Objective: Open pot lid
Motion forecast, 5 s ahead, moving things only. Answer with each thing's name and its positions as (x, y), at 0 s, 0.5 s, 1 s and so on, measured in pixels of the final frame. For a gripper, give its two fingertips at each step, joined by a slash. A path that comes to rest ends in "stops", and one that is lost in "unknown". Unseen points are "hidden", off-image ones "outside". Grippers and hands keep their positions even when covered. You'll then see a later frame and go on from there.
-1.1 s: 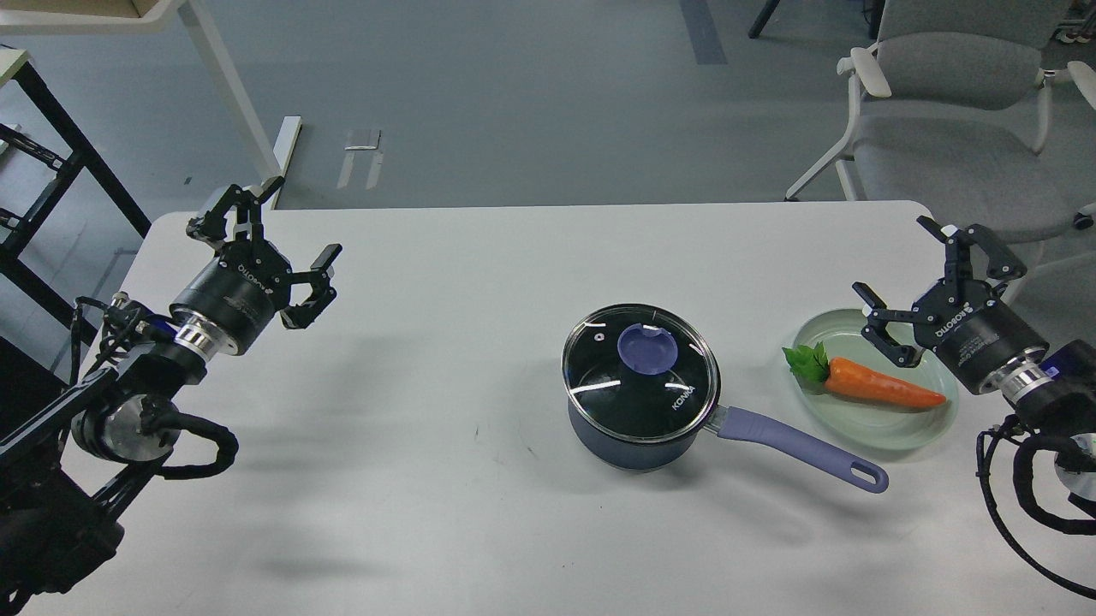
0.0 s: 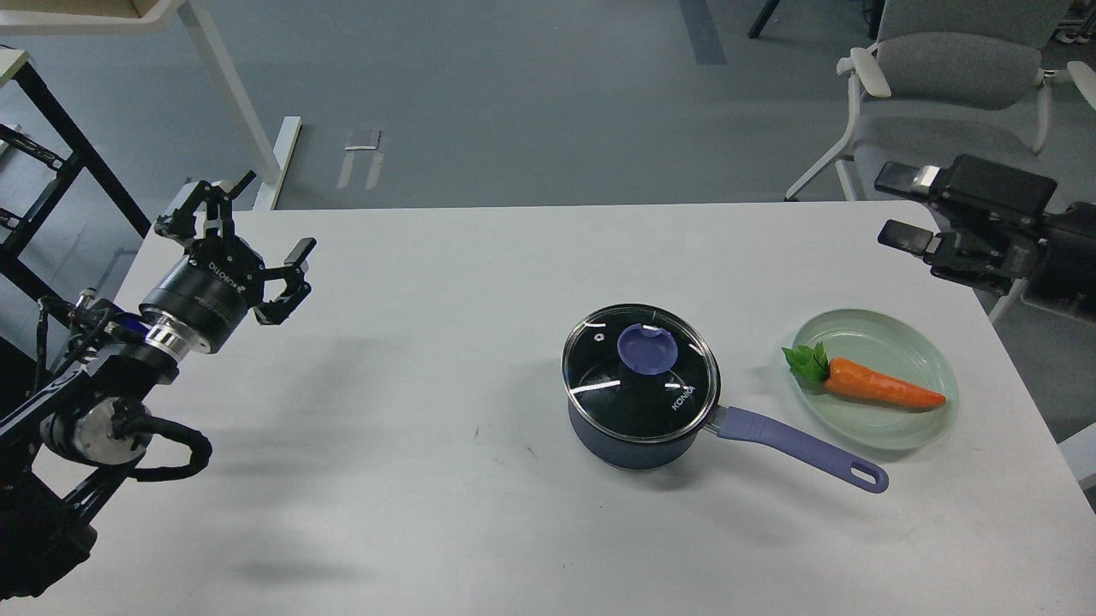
robot's left gripper: (251, 174)/(308, 236) (254, 168)/(311, 231) (276, 164)/(331, 230) (282, 161)/(338, 227) (288, 161)/(343, 228) (344, 146)/(377, 213) (572, 208)/(533, 215) (663, 357)/(632, 290) (663, 390)/(638, 320) (661, 391)/(636, 325) (664, 381)/(648, 341)
robot's right gripper: (877, 172)/(878, 225) (804, 376)/(846, 343) (799, 469)/(834, 417) (790, 489)/(818, 433) (792, 479)/(807, 447) (797, 475)/(808, 451) stops

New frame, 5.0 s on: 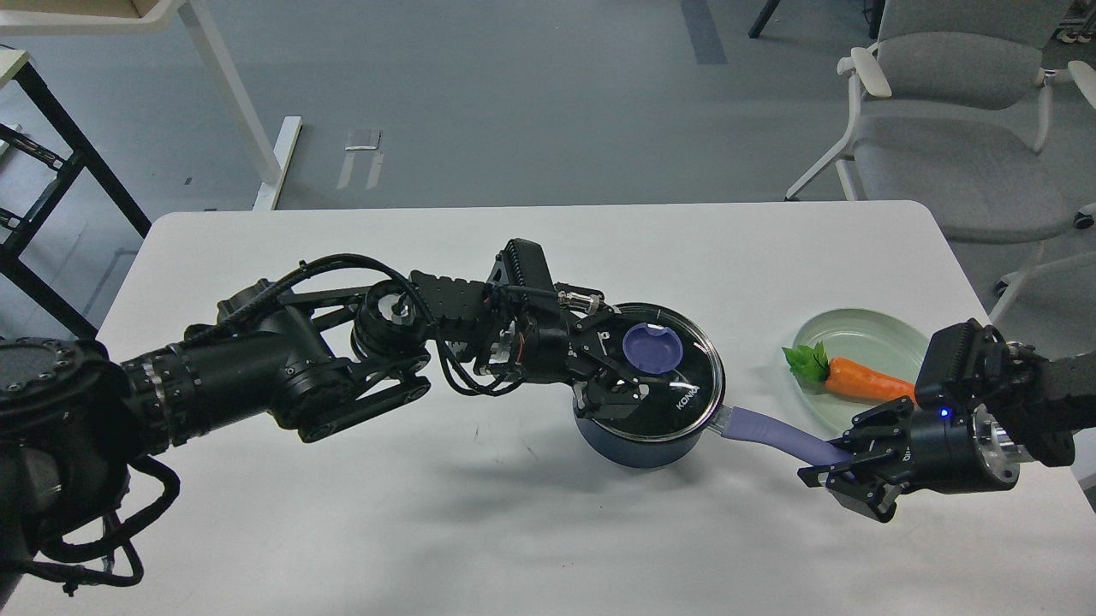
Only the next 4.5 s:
glass lid with purple knob: (647, 373) (652, 366) (579, 312) (395, 333) (337, 399) (329, 412) stops
robot's left gripper: (664, 381)/(649, 342) (667, 366)/(657, 340) (585, 307)/(573, 281) (391, 334)/(375, 313) (342, 392)/(324, 373) (335, 420)/(299, 381) (323, 385)/(278, 350) (246, 150)/(269, 217) (265, 129)/(306, 202) (281, 162)/(328, 229)
robot's right gripper: (799, 478)/(810, 456) (800, 478)/(810, 457) (806, 477)/(817, 455) (810, 475)/(820, 453) (810, 476)/(821, 454) (809, 477)/(820, 455) (810, 477)/(822, 453) (810, 490)/(840, 434) (805, 363)/(845, 344) (890, 108)/(863, 184)

